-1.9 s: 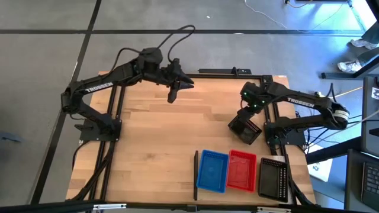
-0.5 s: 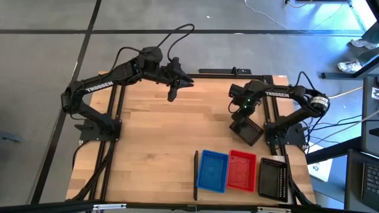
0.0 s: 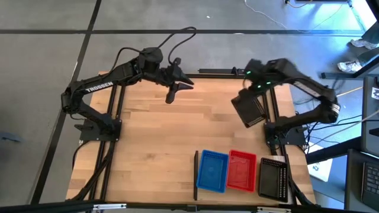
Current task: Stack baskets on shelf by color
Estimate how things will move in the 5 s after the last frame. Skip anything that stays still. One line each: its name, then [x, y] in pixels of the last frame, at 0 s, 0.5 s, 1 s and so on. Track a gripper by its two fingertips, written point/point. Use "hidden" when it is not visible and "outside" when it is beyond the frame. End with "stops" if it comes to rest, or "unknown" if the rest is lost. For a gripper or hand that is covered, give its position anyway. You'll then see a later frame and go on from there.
black plastic basket: [249, 109] [260, 123] [272, 137] [279, 155] [283, 172] [281, 179] [274, 176] [271, 176] [270, 176] stops
robot's left gripper: [194, 84]/[193, 88] [194, 92]/[193, 95] [194, 92]/[193, 96] [193, 92]/[193, 96] [194, 92]/[193, 96] [194, 92]/[193, 96] [194, 92]/[193, 96] [194, 92]/[193, 96] [194, 92]/[193, 96] [192, 96]/[191, 100] [189, 105]/[187, 108]
robot's right gripper: [251, 96]/[251, 96] [258, 102]/[258, 102] [272, 125]/[272, 125] [279, 142]/[279, 142] [286, 160]/[287, 160] [285, 162]/[286, 162] [278, 158]/[280, 158] [277, 161]/[278, 161] [275, 160]/[276, 160] stops

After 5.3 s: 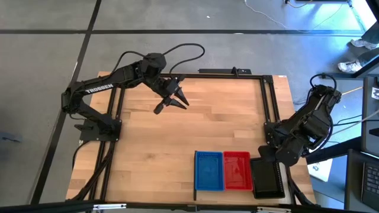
robot's left gripper: [189, 105]/[187, 108] [189, 105]/[187, 108] [189, 105]/[187, 108] [188, 103]/[187, 106] [178, 94]/[177, 97] [157, 85]/[157, 85] [141, 88]/[141, 88] [135, 90]/[135, 90] [130, 94]/[130, 94] [133, 96]/[133, 96] [146, 101]/[146, 101]
robot's right gripper: [273, 162]/[275, 162] [274, 168]/[277, 167] [277, 166]/[280, 165] [267, 150]/[269, 149] [259, 100]/[260, 98] [268, 90]/[268, 90] [271, 98]/[271, 98] [266, 106]/[266, 106] [277, 102]/[277, 102] [282, 113]/[282, 113] [268, 132]/[268, 132]

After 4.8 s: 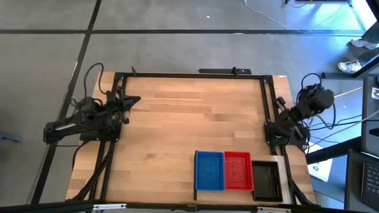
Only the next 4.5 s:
robot's left gripper: [142, 98]/[142, 98] [148, 103]/[148, 103] [149, 105]/[149, 105] stops
robot's right gripper: [272, 126]/[272, 126] [262, 137]/[262, 137] [250, 124]/[250, 124] [244, 128]/[244, 128] stops

